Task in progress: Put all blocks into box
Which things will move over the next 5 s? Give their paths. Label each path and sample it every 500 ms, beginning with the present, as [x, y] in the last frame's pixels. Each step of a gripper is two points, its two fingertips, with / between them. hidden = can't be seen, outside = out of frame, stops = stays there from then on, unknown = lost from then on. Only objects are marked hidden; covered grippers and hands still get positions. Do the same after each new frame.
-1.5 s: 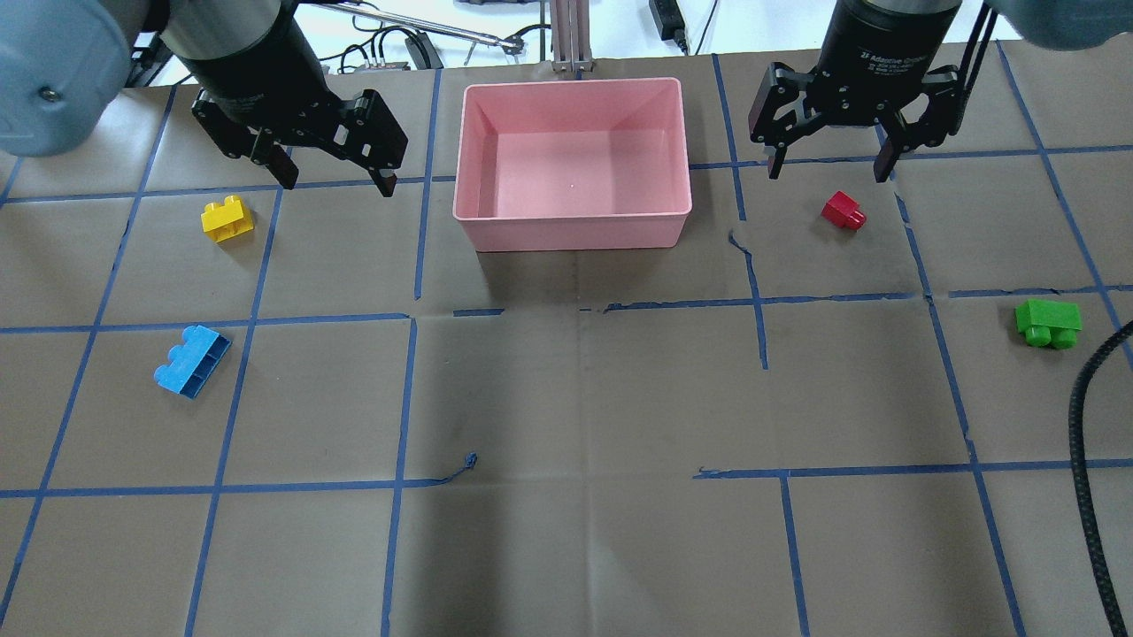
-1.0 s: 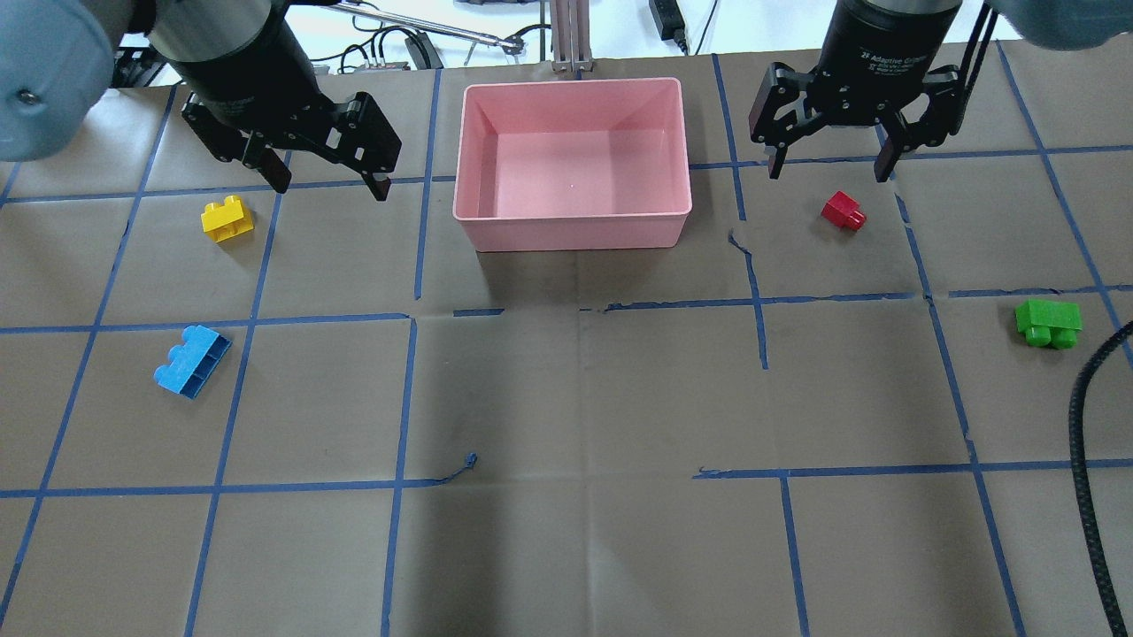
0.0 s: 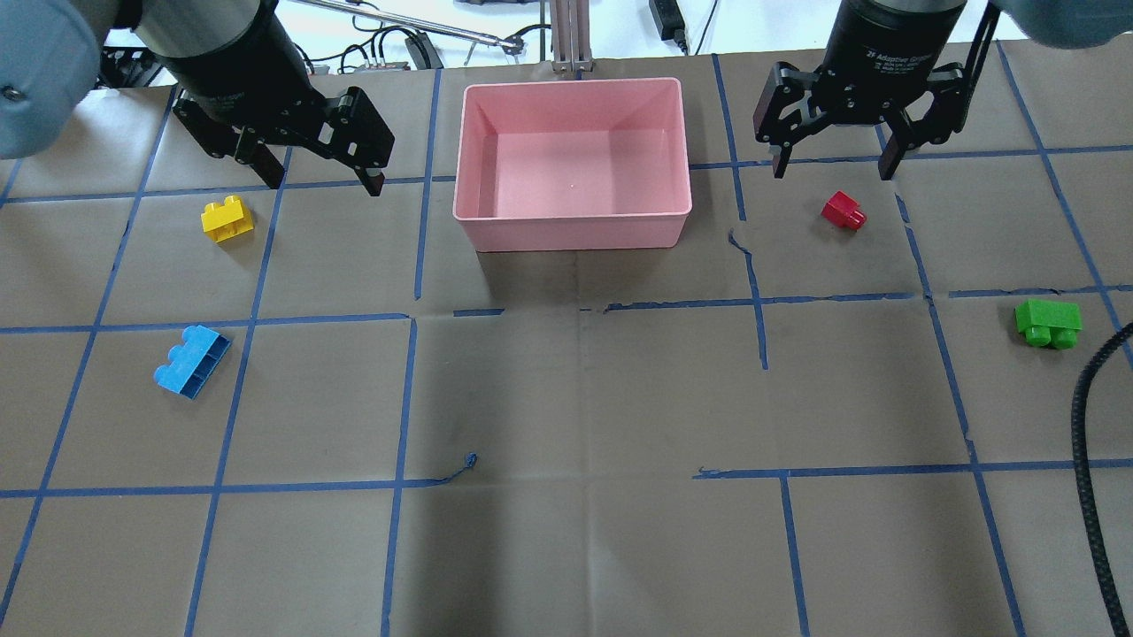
green block: [1048, 322] [1048, 322] [1048, 322] [1048, 322] [1048, 322] [1048, 322] [1048, 322] [1048, 322] [1049, 322] [1056, 318] [1068, 283]
robot's left gripper: [283, 182]/[374, 187] [161, 193]/[256, 193] [105, 245]/[184, 256] [151, 262]/[212, 284] [178, 271]/[231, 295] [158, 296]/[207, 321] [155, 318]/[199, 348] [157, 336]/[200, 365] [160, 349]/[204, 376] [172, 356]/[211, 380] [186, 353]/[214, 370]
robot's right gripper: [780, 172]/[877, 174] [859, 158]/[952, 151] [1008, 149]/[1086, 127] [1125, 168]/outside [1111, 214]/outside [1055, 262]/[1128, 270] [1021, 304]/[1090, 307] [1024, 316]/[1090, 316] [1024, 322]/[1085, 322] [1030, 322]/[1078, 322] [1043, 285]/[1093, 284]

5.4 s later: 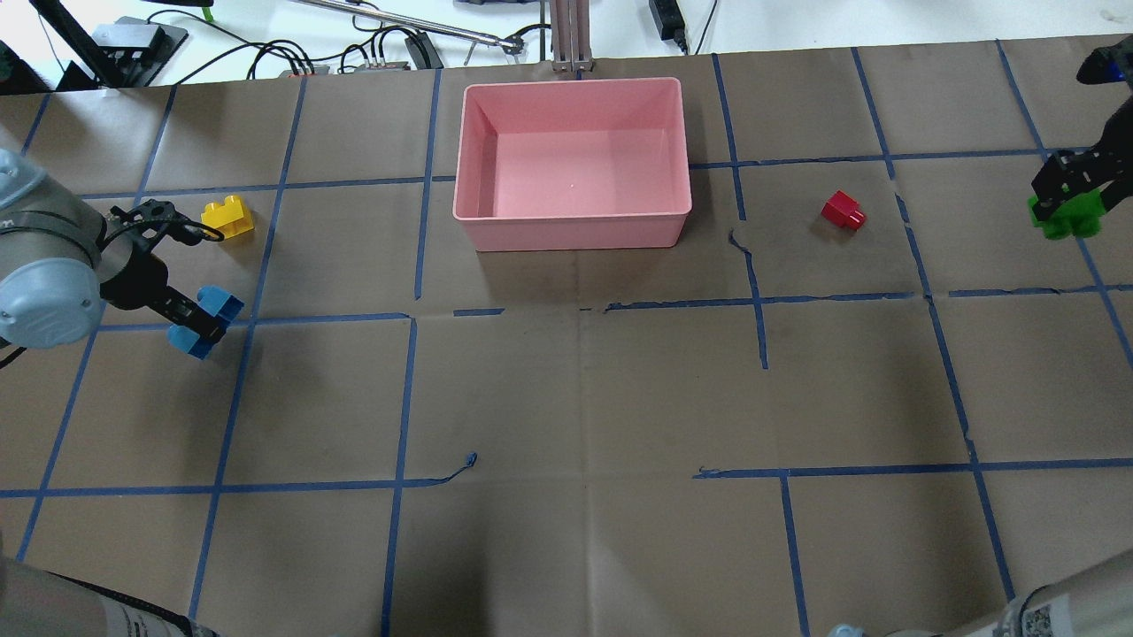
blue block: [205, 322] [277, 221] [396, 148] [478, 146] [511, 170] [512, 186] stops
green block: [1068, 211] [1012, 134] [917, 97] [883, 97] [856, 92] [771, 79] [662, 103] [609, 149] [609, 186] stops
yellow block: [227, 219] [227, 219] [227, 219] [227, 219] [227, 219] [227, 219] [227, 219] [227, 219] [230, 218] [235, 218] [248, 203]
robot's left gripper: [194, 319]/[222, 335] [259, 225]/[294, 234] [379, 151]/[419, 149] [481, 142]/[520, 136] [456, 125]/[516, 115] [322, 99]/[380, 103] [216, 140]/[259, 166] [213, 176]/[247, 211] [204, 201]/[232, 238] [216, 212]/[236, 241] [225, 203]/[243, 227]
robot's right gripper: [1036, 214]/[1090, 209] [977, 137]/[1039, 132] [877, 100]/[943, 97] [833, 100]/[900, 98] [822, 99]/[888, 98] [744, 70]/[803, 73] [621, 99]/[672, 102] [583, 155]/[629, 157] [575, 152]/[637, 154] [591, 114]/[660, 117] [721, 70]/[796, 67]

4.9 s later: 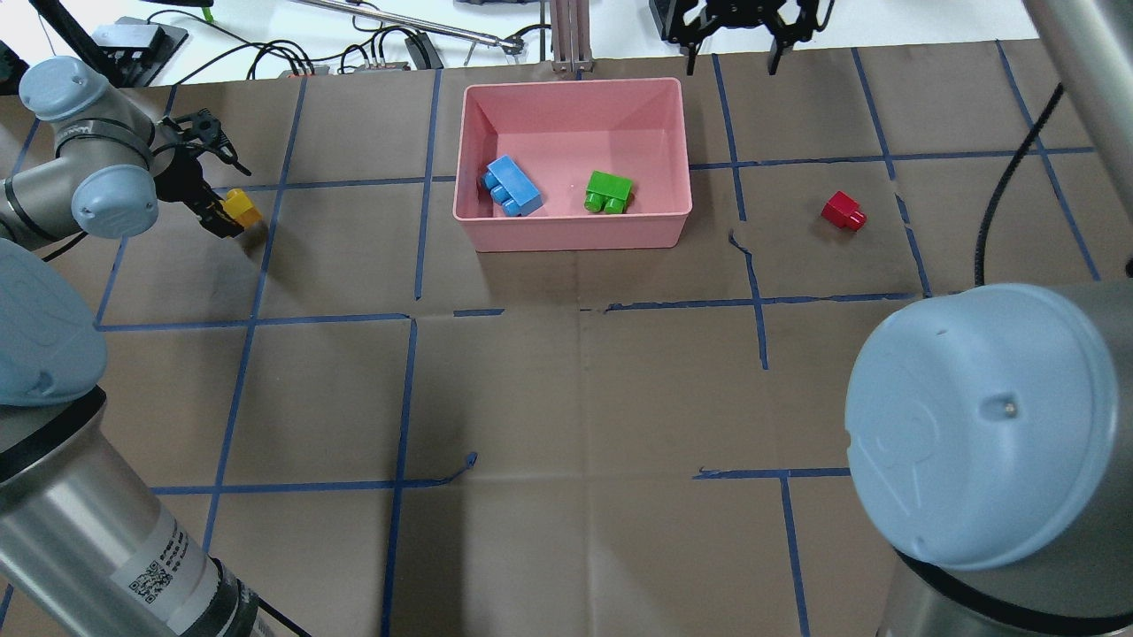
yellow block: [237, 211] [302, 169] [387, 153] [457, 149] [489, 184] [496, 207] stops
red block: [843, 212] [843, 212] [843, 212] [843, 212] [843, 212] [847, 211] [851, 204] [847, 140] [774, 92] [654, 124] [615, 146]
robot's left gripper: [222, 206]/[239, 231] [279, 172]/[304, 193] [375, 146]/[409, 163] [448, 143]/[484, 157] [459, 143]/[508, 162] [439, 135]/[496, 157] [373, 146]/[443, 160] [301, 148]/[388, 158] [289, 172]/[379, 180] [284, 153]/[376, 161] [279, 155]/[373, 150]
robot's right gripper: [694, 73]/[769, 72] [813, 95]/[883, 88] [835, 152]/[884, 129] [830, 198]/[867, 170] [831, 218]/[865, 192] [836, 219]/[857, 204] [841, 210]/[855, 200] [845, 144]/[864, 134] [748, 85]/[773, 79] [626, 124]/[651, 124] [599, 144]/[631, 147]

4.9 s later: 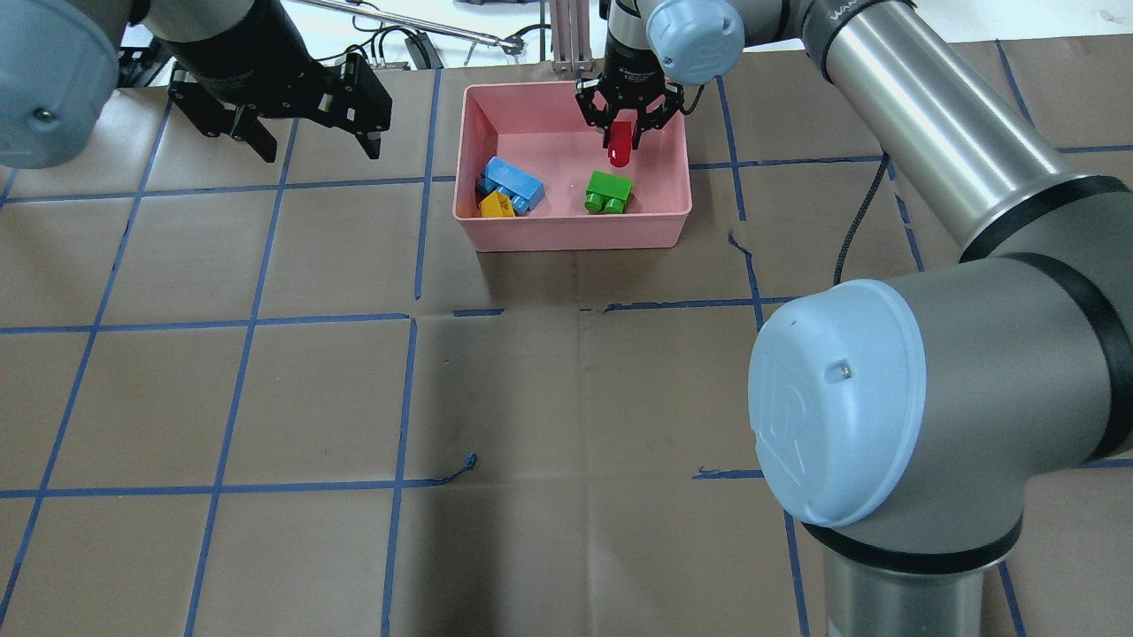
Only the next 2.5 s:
red block: [620, 142] [591, 166] [573, 172] stops
robot's left gripper: [279, 154]/[373, 151] [278, 154]/[372, 148] [275, 160]/[370, 154] [263, 171]/[360, 166] stops
robot's right gripper: [605, 145]/[631, 147] [580, 134]/[642, 143] [623, 123]/[690, 125] [736, 136]/[812, 131] [770, 138]/[861, 135] [765, 150]/[856, 148]

